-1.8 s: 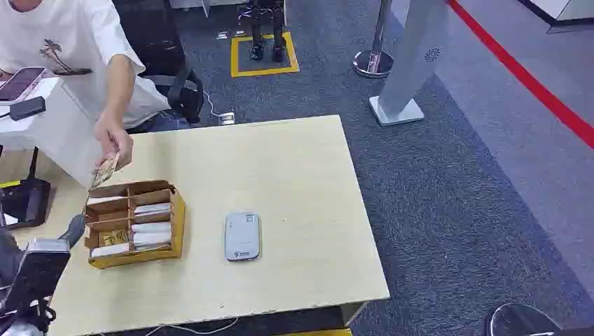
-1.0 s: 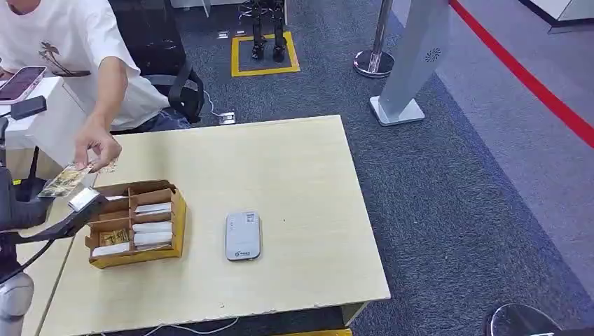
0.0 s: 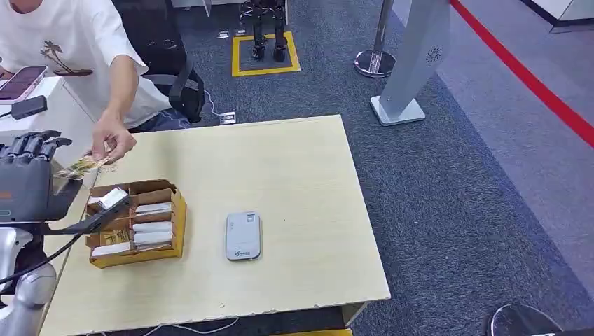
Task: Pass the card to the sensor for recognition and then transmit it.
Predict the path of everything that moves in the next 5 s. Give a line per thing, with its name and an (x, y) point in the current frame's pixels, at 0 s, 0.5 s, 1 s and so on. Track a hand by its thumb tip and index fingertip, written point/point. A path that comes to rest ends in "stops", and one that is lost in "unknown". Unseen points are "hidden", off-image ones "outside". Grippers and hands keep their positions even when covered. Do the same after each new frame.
yellow patterned card: (82, 168) (79, 164) (117, 166) (172, 179) (239, 198) (239, 212) (239, 227) (226, 232) (210, 235) (213, 235) (216, 237)
left robot hand: (78, 179)/(71, 141) (76, 167)/(74, 162) (125, 166)/(124, 161) (186, 178)/(185, 172) (255, 199)/(254, 192) (254, 215)/(253, 208) (252, 231)/(252, 223) (238, 236)/(238, 229) (222, 238)/(222, 231) (225, 238)/(225, 231) (228, 240)/(228, 233)
human hand on the right: (97, 159)/(104, 162) (89, 151)/(85, 165) (106, 147)/(110, 160) (111, 149)/(116, 160) (107, 154)/(110, 163) (109, 155)/(114, 163) stops

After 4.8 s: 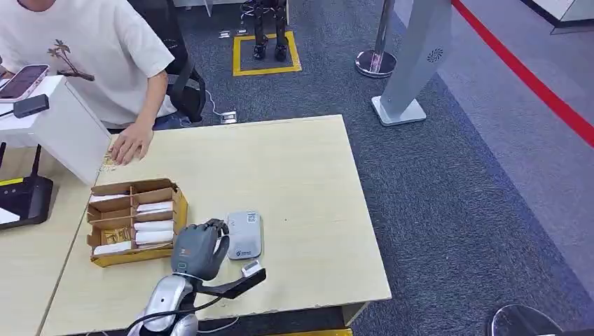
yellow patterned card: (214, 235) (219, 240) (223, 245) (216, 241) (164, 201) (113, 161) (73, 135) (69, 143) (84, 157) (106, 144) (108, 160)
left robot hand: (226, 238)/(226, 231) (230, 243)/(230, 236) (234, 248)/(234, 242) (227, 244)/(227, 238) (172, 203)/(171, 198) (117, 163)/(116, 158) (73, 138)/(70, 133) (65, 149)/(63, 143) (71, 184)/(63, 166) (79, 200)/(53, 147) (85, 206)/(58, 150)
human hand on the right: (111, 156)/(117, 163) (112, 156)/(117, 163) (112, 156)/(118, 163) (112, 153)/(118, 162) (112, 138)/(121, 153) (111, 124)/(123, 145) (82, 110)/(96, 137) (79, 132)/(75, 142) (89, 146)/(93, 152) (108, 136)/(109, 146) (106, 149)/(108, 158)

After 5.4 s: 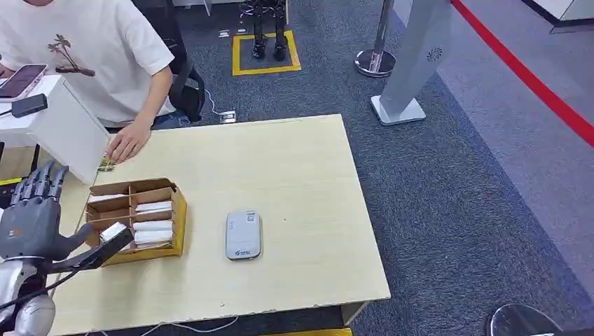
left robot hand: (89, 226)/(66, 167) (95, 233)/(76, 174) (110, 253)/(95, 196) (117, 261)/(103, 204) (121, 265)/(107, 209) (125, 270)/(111, 214) (129, 276)/(115, 220) (135, 276)/(120, 220) (140, 266)/(126, 211) (142, 271)/(131, 216) (141, 280)/(133, 224)

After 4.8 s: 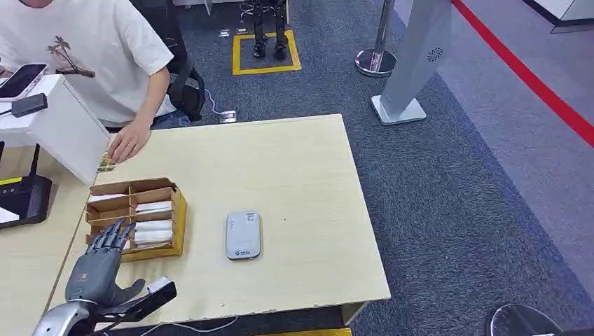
left robot hand: (142, 281)/(134, 225) (140, 278)/(132, 222) (146, 262)/(138, 205) (148, 261)/(141, 205) (150, 261)/(144, 205) (152, 261)/(147, 205) (152, 263)/(146, 207) (152, 265)/(147, 209) (153, 267)/(148, 210) (154, 268)/(149, 212) (149, 259)/(147, 233)

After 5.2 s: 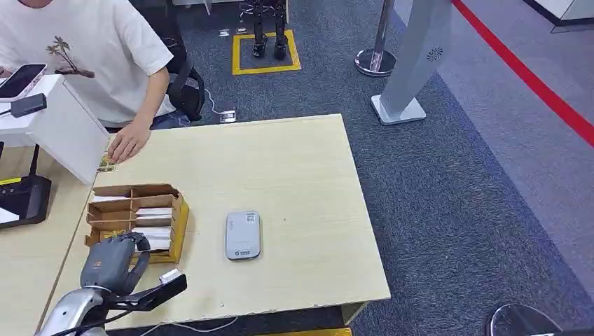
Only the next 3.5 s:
brown patterned card: (147, 251) (145, 251) (126, 218) (105, 190) (82, 171) (79, 155) (100, 151) (105, 159)
left robot hand: (146, 253)/(146, 247) (146, 253)/(146, 247) (122, 221)/(121, 214) (100, 194)/(98, 187) (80, 174)/(78, 169) (76, 161)/(64, 145) (98, 173)/(44, 121) (109, 195)/(42, 154)
human hand on the right: (107, 153)/(110, 162) (107, 153)/(110, 162) (116, 162)/(117, 177) (114, 167)/(112, 183) (95, 166)/(92, 174) (92, 146)/(87, 156) (102, 143)/(108, 145) (103, 149)/(103, 158)

